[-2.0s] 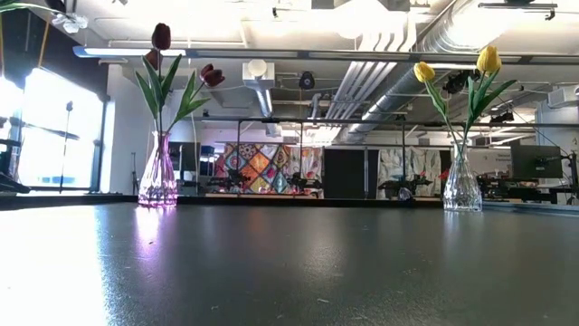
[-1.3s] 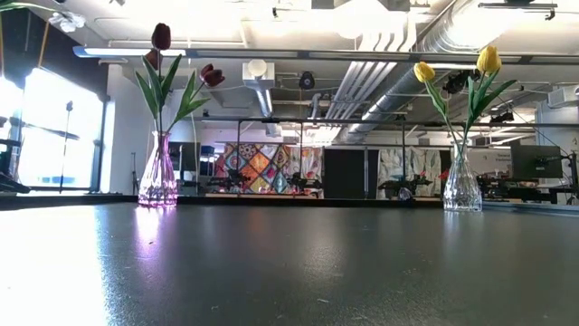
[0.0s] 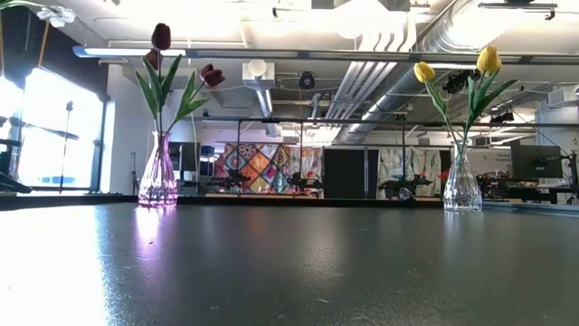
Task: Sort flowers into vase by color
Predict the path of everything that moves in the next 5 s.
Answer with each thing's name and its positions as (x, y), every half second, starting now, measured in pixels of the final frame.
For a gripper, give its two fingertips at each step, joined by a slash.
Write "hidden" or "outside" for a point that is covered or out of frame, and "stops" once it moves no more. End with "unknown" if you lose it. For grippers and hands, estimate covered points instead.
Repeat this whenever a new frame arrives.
white flowers with green stem: (25, 7) (25, 8) (25, 8) (25, 14) (23, 22) (20, 15) (16, 12) (15, 15) (22, 11) (30, 8) (42, 9)

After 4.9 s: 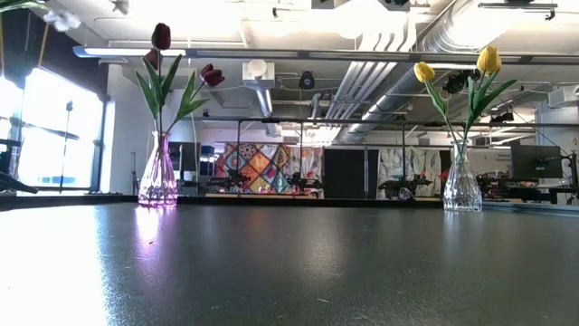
white flowers with green stem: (40, 8) (50, 13) (41, 9) (42, 11) (38, 4) (24, 5) hidden hidden hidden hidden hidden

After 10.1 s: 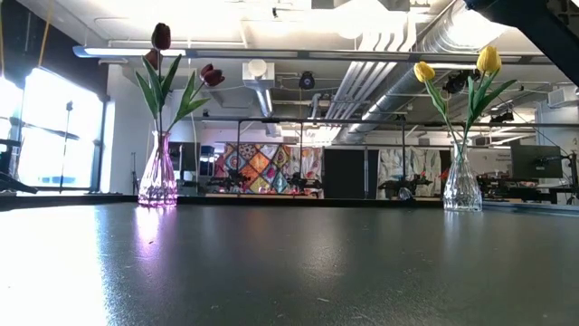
white flowers with green stem: hidden (81, 5) (80, 4) (96, 2) (99, 4) (97, 7) (97, 9) hidden hidden (44, 8) (48, 5)

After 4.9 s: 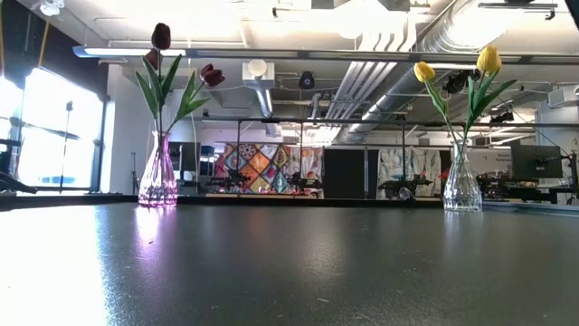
left gripper: outside outside outside outside (137, 5)/(135, 2) (126, 20)/(125, 15) (134, 34)/(133, 29) (146, 41)/(145, 36) (150, 50)/(149, 44) (149, 58)/(148, 53) (148, 63)/(147, 58)
right gripper: outside outside outside outside outside (397, 18)/(398, 12) (416, 42)/(417, 36) (431, 56)/(432, 50) (439, 66)/(440, 60) (446, 67)/(448, 61) (451, 69)/(453, 63)

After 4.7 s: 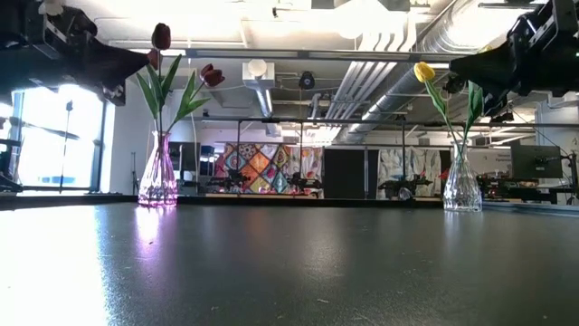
left gripper: (148, 62)/(147, 56) (148, 65)/(146, 59) (147, 68)/(145, 62) (147, 67)/(145, 62) (147, 61)/(146, 55) (147, 73)/(145, 68) (147, 77)/(145, 71) stops
right gripper: (449, 68)/(451, 62) (453, 70)/(454, 64) (457, 73)/(458, 66) (462, 71)/(463, 64) (467, 62)/(469, 55) (467, 69)/(470, 62) (466, 72)/(468, 66) stops

